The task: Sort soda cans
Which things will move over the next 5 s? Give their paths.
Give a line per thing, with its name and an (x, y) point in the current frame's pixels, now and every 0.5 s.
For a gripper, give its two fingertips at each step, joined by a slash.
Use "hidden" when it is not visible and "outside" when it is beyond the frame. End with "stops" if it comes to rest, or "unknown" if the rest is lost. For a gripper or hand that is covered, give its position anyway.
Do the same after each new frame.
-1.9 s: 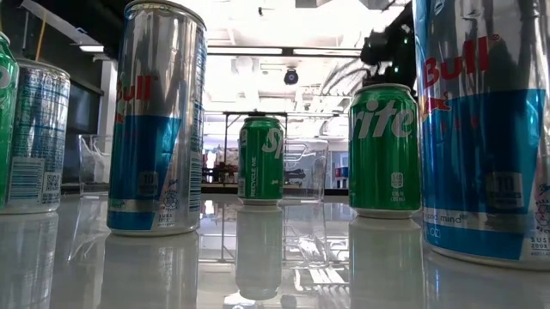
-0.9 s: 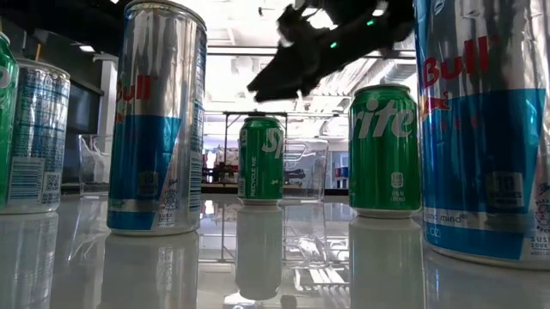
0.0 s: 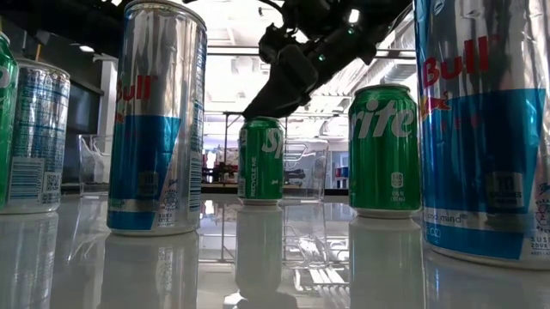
green Sprite can: (260, 160) (260, 160) (263, 160) (265, 160) (266, 161) (268, 161) (274, 152) (293, 105) (300, 139) (302, 160) (302, 164)
robot's right gripper: (244, 117)/(246, 125) (250, 121)/(247, 127) (246, 123)/(244, 130) (249, 98)/(244, 103) (266, 128)/(246, 127) (275, 147)/(257, 144) (267, 137)/(257, 139) (276, 74)/(284, 77) (291, 129)/(307, 132) (290, 149)/(308, 151) (294, 143)/(311, 146)

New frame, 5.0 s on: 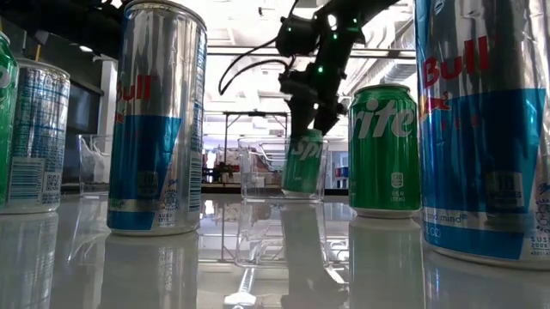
green Sprite can: (384, 151) (384, 151) (384, 151) (384, 151) (380, 146) (282, 66) (276, 118) (265, 150) (263, 164) stops
robot's right gripper: (294, 143)/(311, 146) (296, 106)/(306, 113) (360, 39)/(343, 73) (391, 114)/(373, 131) (375, 127)/(363, 138) (269, 32)/(280, 42) (262, 108)/(271, 115) (256, 137)/(266, 142) (251, 146)/(263, 152) (251, 135)/(262, 142) (275, 83)/(281, 90)

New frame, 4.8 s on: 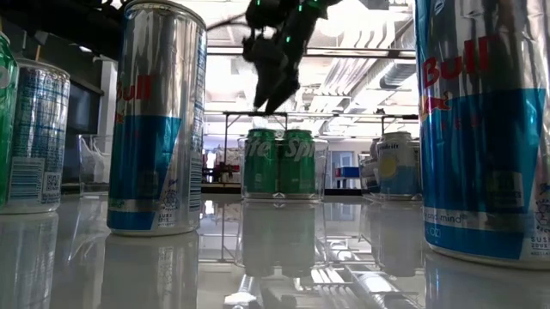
robot's left gripper: (194, 70)/(201, 54) (191, 75)/(196, 61) (196, 63)/(201, 47) (196, 62)/(202, 47) (196, 61)/(202, 45) (197, 59)/(203, 42) (197, 59)/(203, 43) (197, 59)/(203, 43) (197, 60)/(203, 43) (197, 60)/(203, 43) (190, 22)/outside
robot's right gripper: (256, 107)/(266, 114) (339, 19)/(336, 35) (508, 21)/(501, 52) outside/(546, 115) outside/(548, 145) (336, 14)/(341, 45) (285, 79)/(295, 83) (300, 146)/(308, 148) (296, 147)/(306, 150) (300, 128)/(309, 133) (303, 20)/(308, 34)

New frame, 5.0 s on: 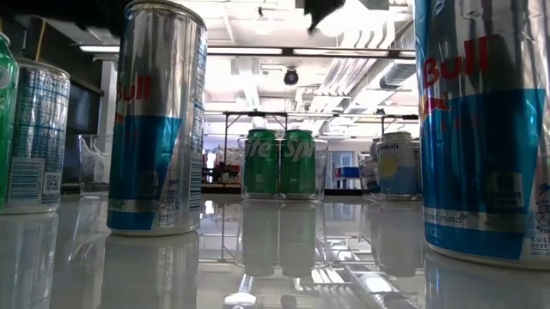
green Sprite can: (0, 122) (0, 122) (0, 122) (0, 122) (0, 122) (0, 122) (0, 122) (3, 115) (20, 84) (36, 52) (92, 21)
silver and blue Red Bull can: (33, 137) (33, 137) (33, 137) (33, 137) (33, 137) (33, 137) (33, 137) (33, 137) (33, 138) (33, 139) (41, 156)
robot's left gripper: (190, 22)/outside outside outside outside outside (12, 33)/outside (13, 67)/outside (13, 63)/outside (4, 67)/outside (13, 33)/outside outside
robot's right gripper: (303, 20)/(308, 34) outside (319, 81)/(349, 74) (310, 95)/(327, 79) (323, 88)/(340, 72) (326, 80)/(345, 66) (328, 77)/(346, 64) (348, 88)/(358, 72) (350, 91)/(361, 76) (355, 91)/(366, 76) (385, 79)/(398, 62)

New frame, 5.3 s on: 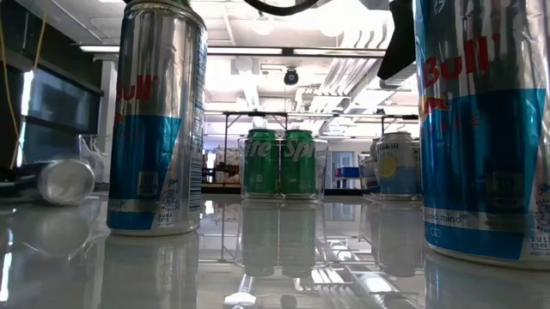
green Sprite can: (161, 3) (242, 87) hidden hidden hidden hidden hidden hidden hidden hidden hidden
silver and blue Red Bull can: (54, 182) (93, 183) (102, 183) (112, 183) (119, 183) (120, 183) (120, 183) (120, 183) (120, 183) (112, 183) (90, 184)
robot's left gripper: (189, 21)/(158, 11) (242, 66)/(236, 67) (265, 118)/(259, 118) (266, 132)/(258, 131) (270, 129)/(262, 127) (252, 76)/(244, 68) (193, 49)/(185, 33) (114, 94)/(111, 83) (126, 110)/(138, 103) (154, 152)/(164, 154) (95, 122)/(100, 120)
robot's right gripper: (382, 76)/(395, 58) (377, 73)/(391, 55) (373, 77)/(394, 63) (373, 78)/(393, 64) (373, 78)/(393, 64) (360, 65)/(382, 49) (300, 79)/(313, 74) (236, 78)/(248, 87) (266, 116)/(274, 104) (267, 122)/(270, 110) (265, 121)/(268, 113)

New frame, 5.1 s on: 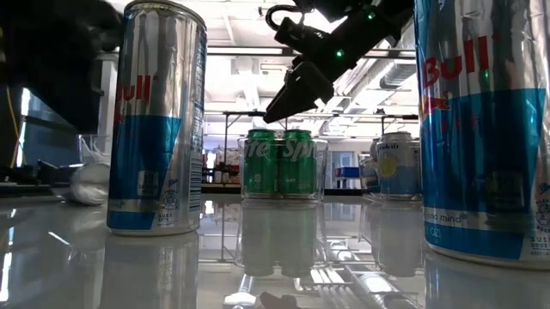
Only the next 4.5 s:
silver and blue Red Bull can: (87, 184) (49, 182) (28, 182) (25, 182) (37, 182) (20, 182) (6, 182) (2, 181) (13, 155) (35, 131)
robot's left gripper: (84, 111)/(89, 109) outside (23, 123)/outside (31, 158)/outside (33, 160)/outside (36, 103)/(27, 100) outside outside outside outside

